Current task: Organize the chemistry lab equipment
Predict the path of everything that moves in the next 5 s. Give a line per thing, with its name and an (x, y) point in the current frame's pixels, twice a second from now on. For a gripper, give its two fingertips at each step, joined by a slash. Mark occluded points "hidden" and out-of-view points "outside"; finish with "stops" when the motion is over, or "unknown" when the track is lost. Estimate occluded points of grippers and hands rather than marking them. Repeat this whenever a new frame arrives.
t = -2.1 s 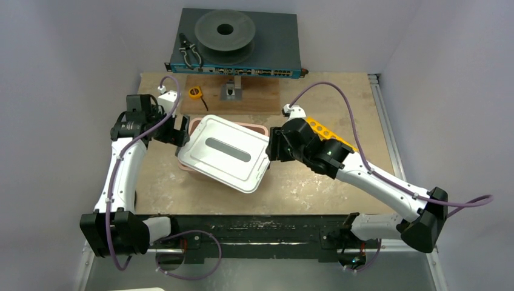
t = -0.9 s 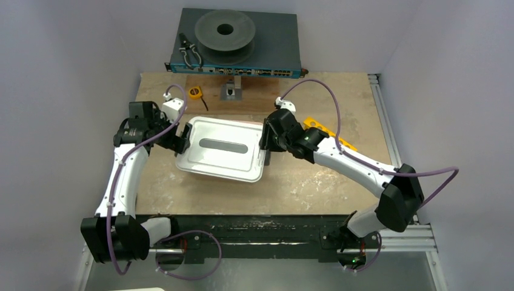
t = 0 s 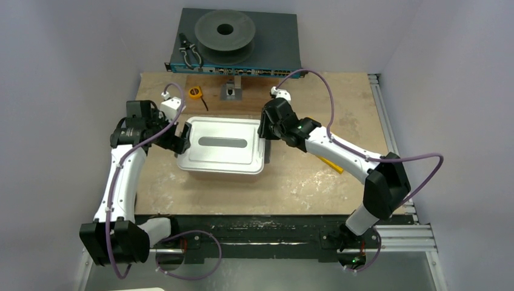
robot's left gripper: (168, 134)/(190, 145) (167, 131)/(189, 141) (165, 133)/(188, 141) (174, 139)/(191, 139) (179, 142)/(195, 139) stops
robot's right gripper: (259, 131)/(265, 131) (259, 128)/(264, 128) (265, 128)/(273, 128) (248, 123)/(258, 122) (243, 134)/(250, 132) (242, 132)/(248, 132) (243, 132)/(247, 132) (243, 132)/(247, 132) (244, 133)/(263, 130) (271, 150)/(290, 153) (262, 148)/(275, 152)

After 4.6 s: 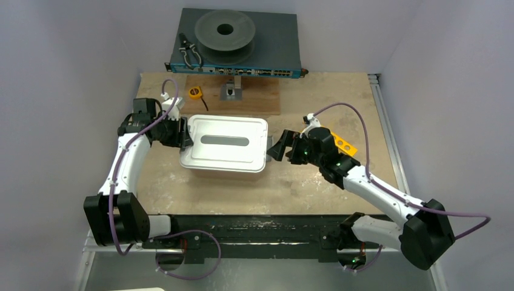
white bin lid with grey handle: (224, 143) (224, 143) (224, 143) (222, 142) (222, 141) (222, 141) (222, 141) (226, 144) (241, 142) stops
pink storage bin: (225, 149) (225, 149) (225, 149) (223, 147) (222, 147) (222, 147) (222, 147) (227, 149) (242, 148) stops
robot's left gripper: (183, 141)/(192, 143) (183, 143)/(192, 145) (182, 143)/(192, 145) (180, 143)/(190, 145) (180, 143)/(190, 145) (180, 143)/(190, 145) (180, 143)/(189, 145) (185, 145)/(194, 148) (187, 149)/(204, 155) (175, 134)/(196, 142) (169, 145)/(191, 151)
robot's right gripper: (267, 151)/(285, 154) (262, 148)/(274, 153) (258, 146)/(267, 152) (250, 144)/(264, 149) (254, 142)/(265, 146) (255, 143)/(265, 145) (256, 143)/(265, 145) (261, 145)/(270, 146) (273, 141)/(287, 143) (300, 138)/(313, 143) (299, 149)/(312, 153)

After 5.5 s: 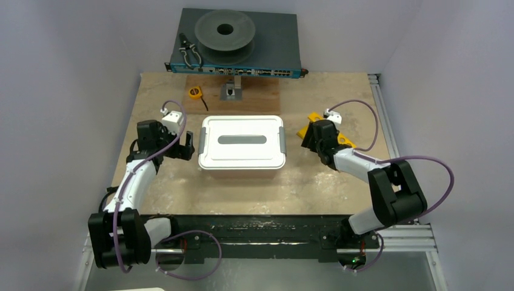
yellow test tube rack: (325, 138) (321, 138) (318, 138) (317, 138) (317, 138) (313, 134) (305, 128) stops
robot's left gripper: (172, 144)/(194, 149) (174, 141)/(195, 146) (175, 138)/(196, 143) (176, 139)/(197, 144) (175, 139)/(197, 145) (175, 139)/(197, 145) (175, 137)/(196, 142) (175, 137)/(197, 143) (176, 136)/(197, 141) (174, 129)/(196, 133) (177, 134)/(199, 138)
robot's right gripper: (306, 140)/(320, 144) (297, 133)/(315, 135) (296, 132)/(318, 132) (329, 142)/(346, 153) (357, 154)/(360, 158) (345, 146)/(346, 147) (321, 140)/(322, 141) (342, 139)/(344, 141) (351, 136)/(364, 145) (339, 128)/(358, 135) (334, 126)/(357, 132)

